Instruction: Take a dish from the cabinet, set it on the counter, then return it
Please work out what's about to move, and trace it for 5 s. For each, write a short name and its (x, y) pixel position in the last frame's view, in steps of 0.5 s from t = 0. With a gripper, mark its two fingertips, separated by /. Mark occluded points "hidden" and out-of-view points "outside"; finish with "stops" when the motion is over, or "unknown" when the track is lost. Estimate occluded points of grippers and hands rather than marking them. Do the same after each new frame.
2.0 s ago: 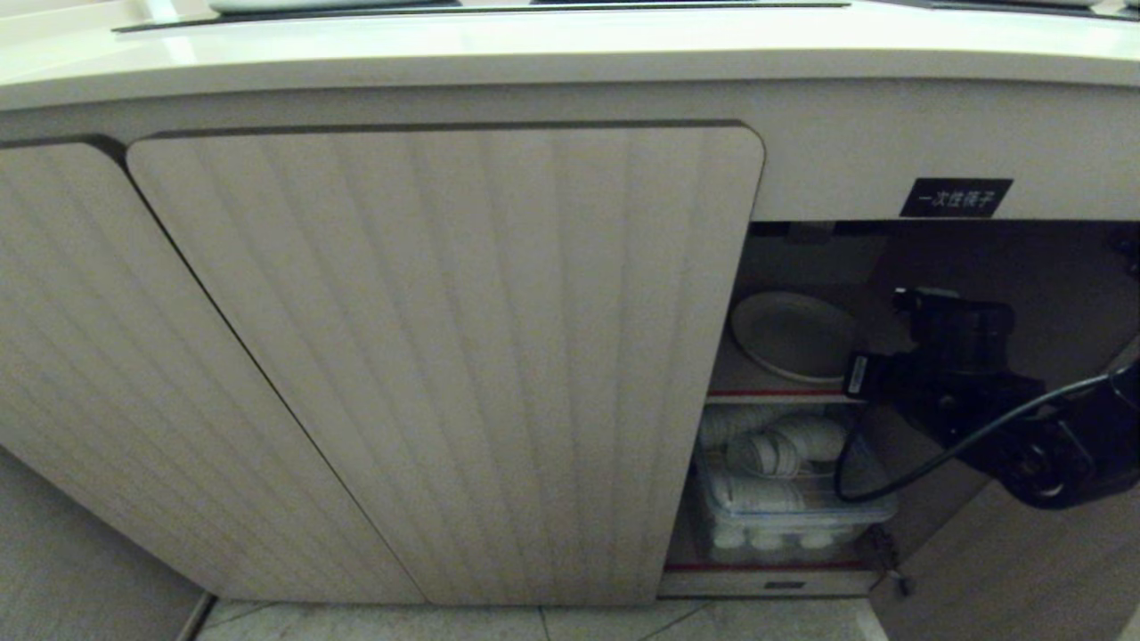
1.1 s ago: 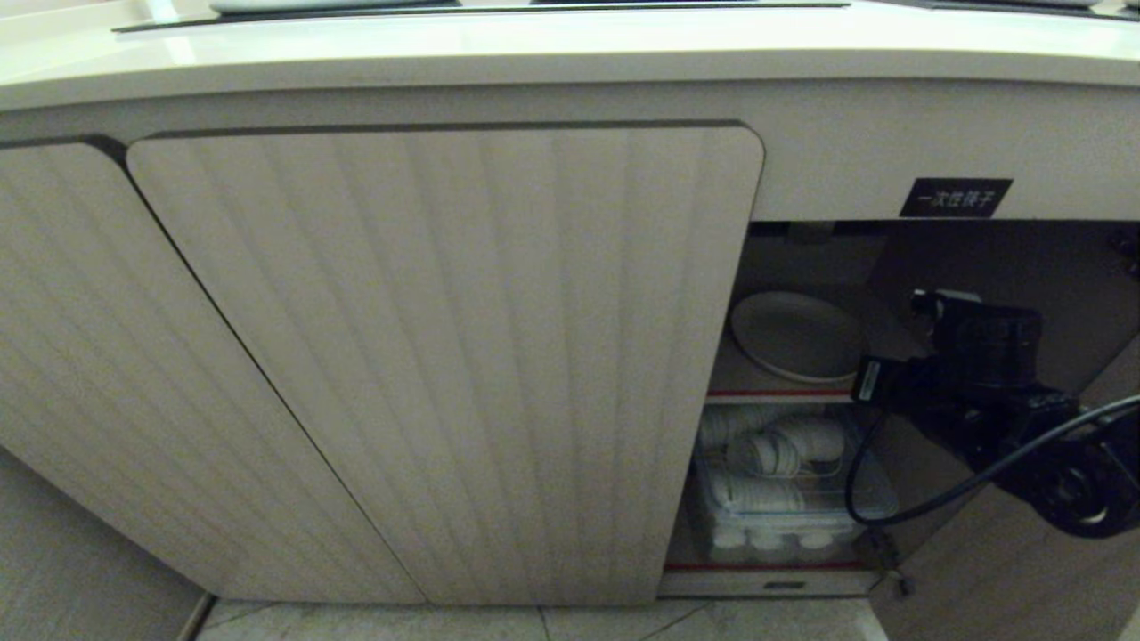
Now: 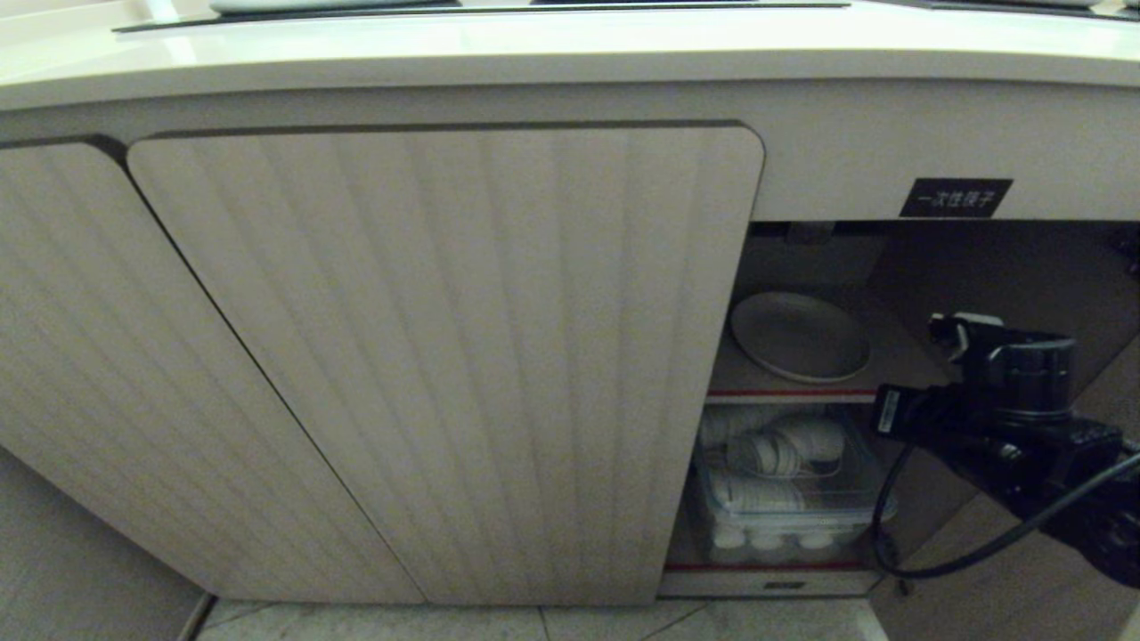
robot's right gripper: (893, 397)/(896, 398) (914, 422)/(918, 423) (946, 451)/(950, 452) (982, 492)/(986, 493) (1021, 532)/(1025, 533) (1049, 546)/(1053, 547) (1095, 598)/(1099, 599) outside outside outside outside

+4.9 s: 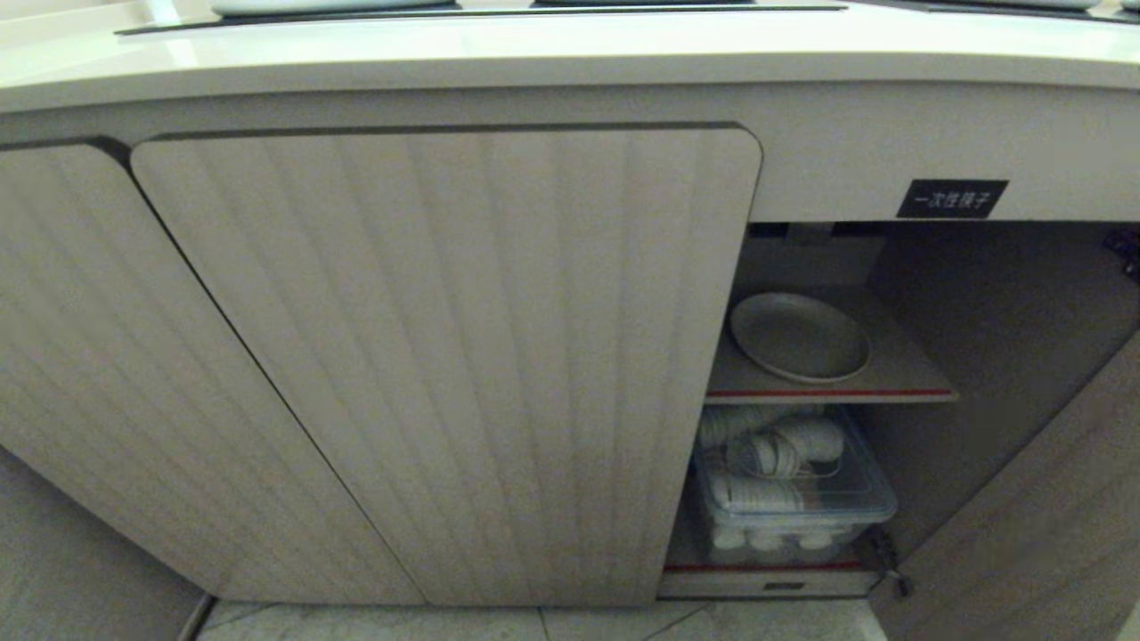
beige ribbed cabinet door: (1094, 545) (1094, 545) (1094, 545) (1094, 545) (1094, 545) (1094, 545) (1093, 544) (1091, 534) (1081, 496) (1068, 449) (1058, 409)

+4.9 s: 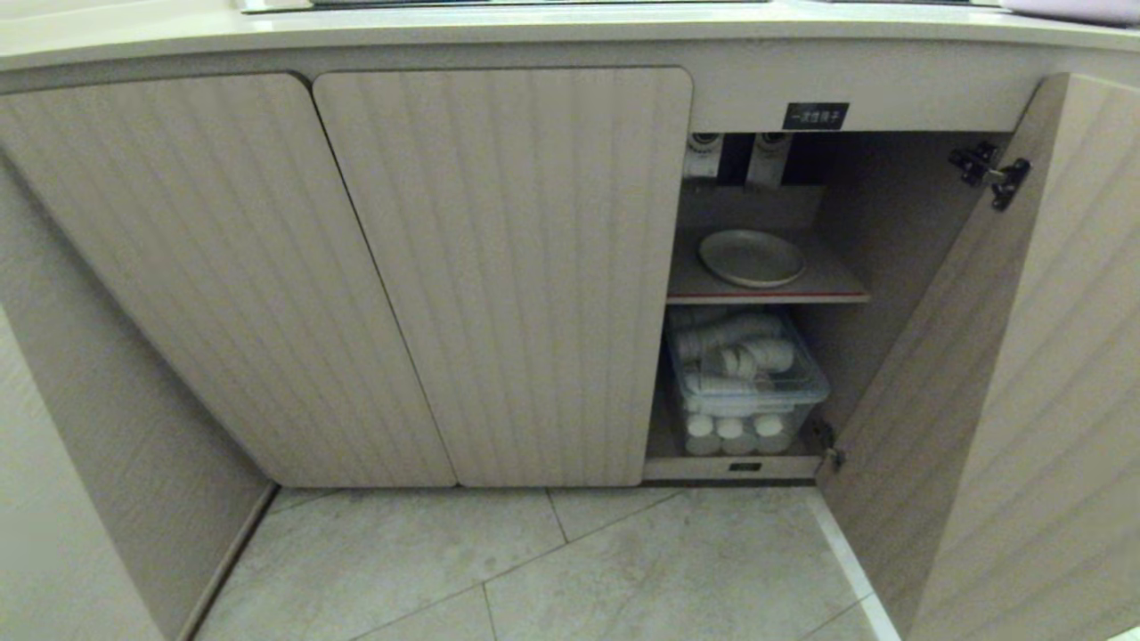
beige ribbed cabinet door: (1058, 410) (1055, 409) (1052, 408) (1046, 407) (1005, 395) (988, 389) stops

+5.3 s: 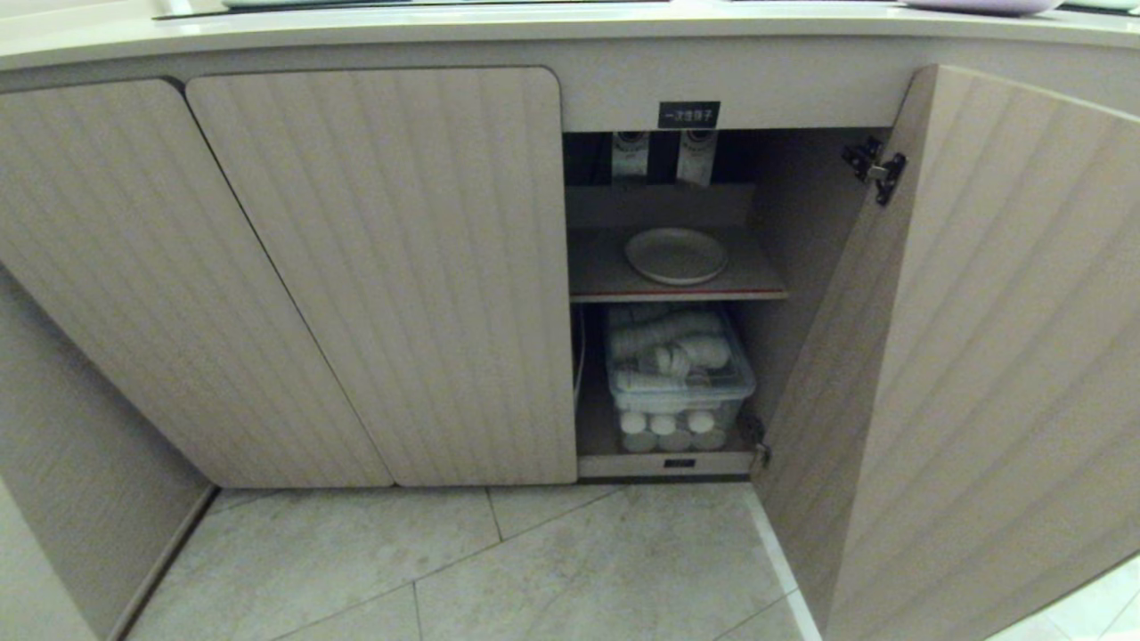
beige ribbed cabinet door: (985, 388) (985, 388) (985, 388) (985, 388) (985, 388) (984, 388) (980, 389) (975, 390) (972, 390) (967, 390) (962, 390)

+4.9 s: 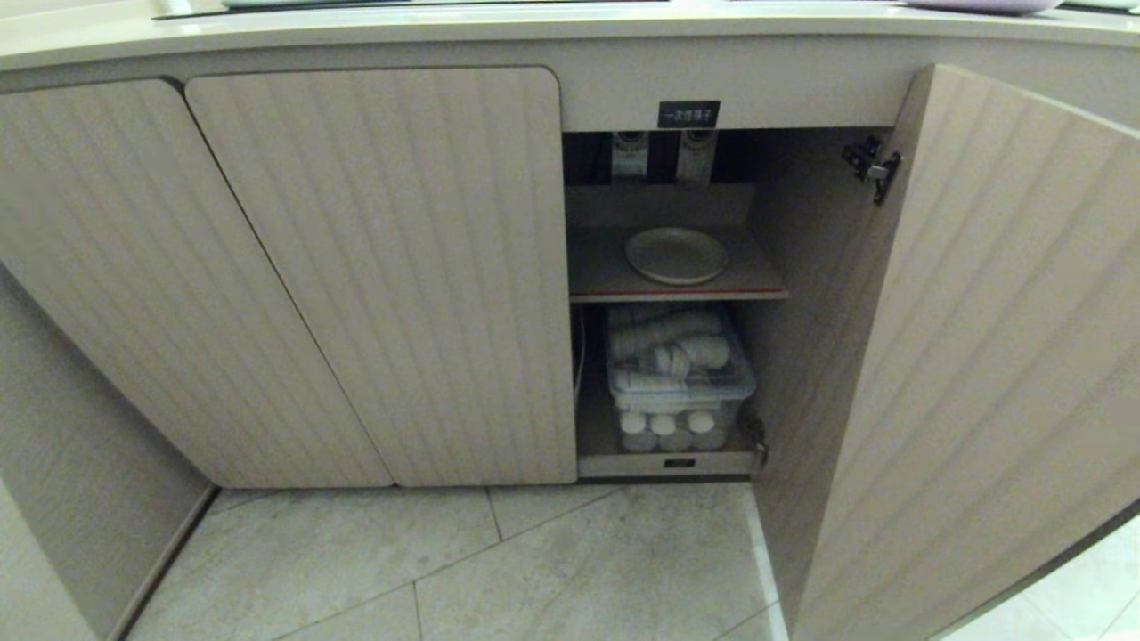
beige ribbed cabinet door: (964, 390) (958, 390) (953, 390) (947, 390) (937, 388) (925, 386) (877, 374) (828, 362) (757, 339) (725, 298) (725, 271)
robot's right gripper: outside outside outside (1112, 334)/(1115, 335) (1085, 326)/(1087, 328) (1047, 314)/(1049, 316) (975, 279)/(977, 281) (901, 258)/(903, 260) (829, 232)/(831, 233) (775, 205)/(777, 207) (753, 184)/(755, 185)

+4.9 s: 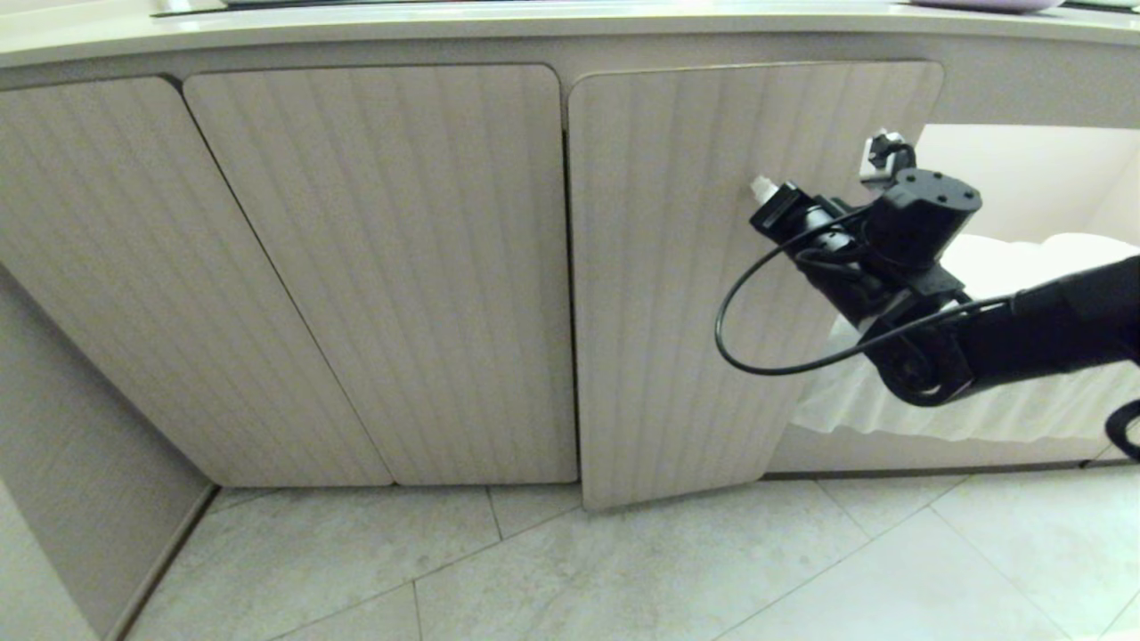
robot's right gripper: (757, 186)/(758, 188) (755, 187)/(757, 188) (791, 203)/(793, 203) (878, 240)/(882, 240) (1012, 317)/(1017, 316) outside outside outside outside stops

